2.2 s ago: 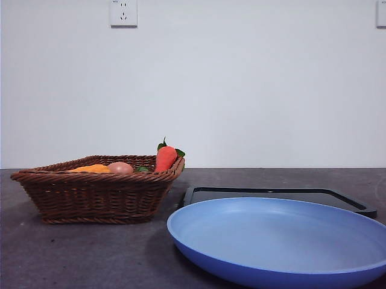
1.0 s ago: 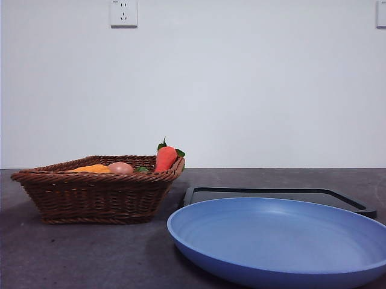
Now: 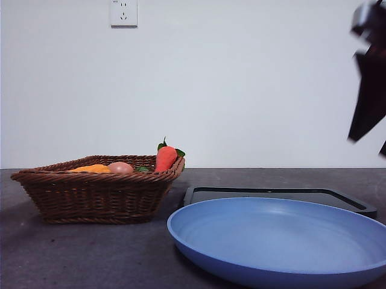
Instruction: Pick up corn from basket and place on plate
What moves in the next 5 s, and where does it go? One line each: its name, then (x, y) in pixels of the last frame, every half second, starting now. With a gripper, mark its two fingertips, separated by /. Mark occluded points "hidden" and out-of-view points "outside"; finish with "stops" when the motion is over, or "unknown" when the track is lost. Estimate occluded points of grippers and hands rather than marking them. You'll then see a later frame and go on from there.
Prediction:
orange corn cob: (88, 178) (88, 178) (88, 178) (87, 178) (84, 178) (83, 153) (190, 97) (222, 136) (225, 138) (230, 145) (244, 170)
blue plate: (280, 242) (279, 241) (279, 211) (282, 158) (282, 143) (281, 142) (249, 148) (238, 151) (239, 151) (245, 158) (256, 179)
left gripper: outside outside outside (34, 127)/(77, 115) (73, 178)/(109, 180) (79, 150)/(110, 156) (183, 91)/(221, 91) (215, 131)/(257, 132) (208, 110)/(255, 100) (200, 50)/(239, 22) outside
right gripper: (352, 141)/(382, 155) (331, 212)/(353, 223) (337, 192)/(348, 197) (342, 132)/(351, 138) (343, 119)/(352, 125) (341, 118)/(350, 124) (311, 137)/(321, 137) (300, 143)/(313, 142) (300, 146)/(313, 145) (304, 154)/(315, 153) (308, 177)/(317, 178)

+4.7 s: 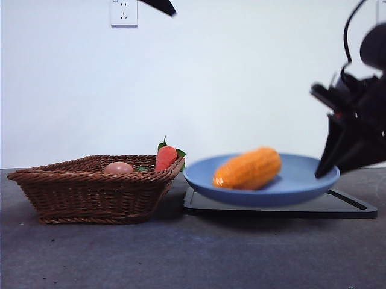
orange corn cob: (247, 170) (242, 171) (247, 181) stops
blue plate: (261, 179) (253, 178) (259, 191) stops
left gripper: (174, 14)/(211, 0) outside outside (136, 6)/(140, 3) (135, 39)/(140, 35) (129, 79)/(133, 74) (129, 86)/(133, 80) (35, 64)/(39, 60) outside outside outside
right gripper: (318, 177)/(326, 178) (302, 177)/(311, 178) (304, 186)/(320, 195) (323, 93)/(345, 106) outside outside outside outside outside outside outside

